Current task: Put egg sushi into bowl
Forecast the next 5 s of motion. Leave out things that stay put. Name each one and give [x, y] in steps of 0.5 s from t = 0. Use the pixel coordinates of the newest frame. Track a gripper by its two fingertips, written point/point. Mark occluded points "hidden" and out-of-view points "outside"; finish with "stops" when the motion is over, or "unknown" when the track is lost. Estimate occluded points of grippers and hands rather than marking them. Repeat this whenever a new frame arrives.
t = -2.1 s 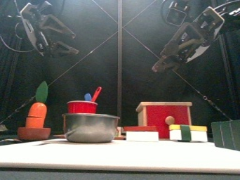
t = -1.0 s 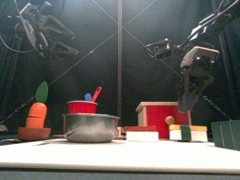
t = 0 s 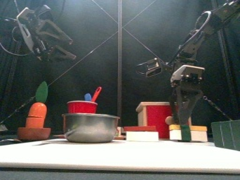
yellow and white egg sushi: [188, 133] [189, 133] [189, 133] [168, 93] [158, 76] [151, 72] [150, 72] [147, 73] [145, 76] [145, 78] [145, 79]
green seaweed band: [185, 133] [187, 133] [186, 133] [165, 94] [154, 77] [147, 72] [145, 72] [142, 73] [141, 76] [141, 78] [141, 79]
robot's left gripper: [75, 57]/[70, 41] [75, 57]/[70, 42] [75, 58]/[70, 42] [81, 56]/[77, 39] [91, 55]/[92, 31] [103, 70]/[108, 46] [108, 76]/[117, 53] [118, 81]/[127, 58] [124, 81]/[134, 58] [128, 83]/[138, 61] [128, 83]/[137, 63]
robot's right gripper: [178, 117]/[173, 119] [181, 129]/[177, 129] [181, 129]/[176, 129] [161, 86]/[156, 93] [153, 64]/[150, 73] [145, 63]/[142, 71] [144, 63]/[142, 71] [140, 64]/[139, 72] [138, 69]/[138, 76] [138, 70]/[138, 76] [139, 71]/[139, 77]

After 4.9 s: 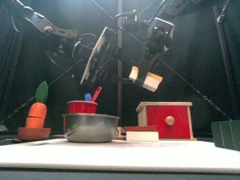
yellow and white egg sushi: [145, 79] [143, 78] [135, 75] [129, 62] [127, 64] [126, 67] [123, 70] [116, 83] [111, 92] [106, 102] [101, 112]
green seaweed band: [141, 79] [140, 78] [144, 82] [163, 94] [180, 108] [197, 123] [201, 133] stops
robot's left gripper: [128, 83]/[137, 62] [126, 82]/[134, 63] [120, 79]/[127, 60] [114, 69]/[120, 51] [113, 72]/[119, 54] [112, 73]/[118, 54] [109, 75]/[116, 57] [104, 85]/[112, 67] [103, 90]/[114, 73] [93, 105]/[106, 91] [93, 107]/[107, 92]
robot's right gripper: [139, 71]/[138, 77] [139, 71]/[138, 77] [143, 75]/[143, 82] [162, 86]/[161, 91] [191, 93]/[187, 99] [194, 114]/[192, 119] [193, 119]/[192, 125] [193, 94]/[192, 105] [196, 87]/[194, 101] stops

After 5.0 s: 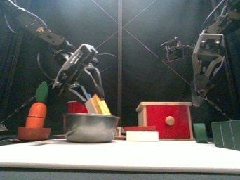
yellow and white egg sushi: [101, 112] [99, 116] [98, 120] [99, 120] [99, 120] [99, 119] [98, 116] [95, 116] [91, 118] [89, 119] [89, 119]
robot's left gripper: [93, 107]/[107, 92] [94, 106]/[107, 92] [94, 111]/[108, 99] [97, 109]/[112, 95] [97, 113]/[111, 99] [95, 113]/[107, 101] [95, 109]/[106, 97] [92, 104]/[104, 90] [89, 107]/[105, 89] [98, 90]/[109, 71] [95, 53]/[91, 31]
robot's right gripper: [195, 85]/[194, 100] [195, 85]/[194, 100] [195, 84]/[194, 100] [198, 86]/[196, 101] [198, 87]/[197, 102] [198, 87]/[197, 102] [199, 87]/[198, 103] [199, 87]/[199, 103] [200, 86]/[199, 102] [194, 83]/[194, 100] [167, 53]/[165, 72]

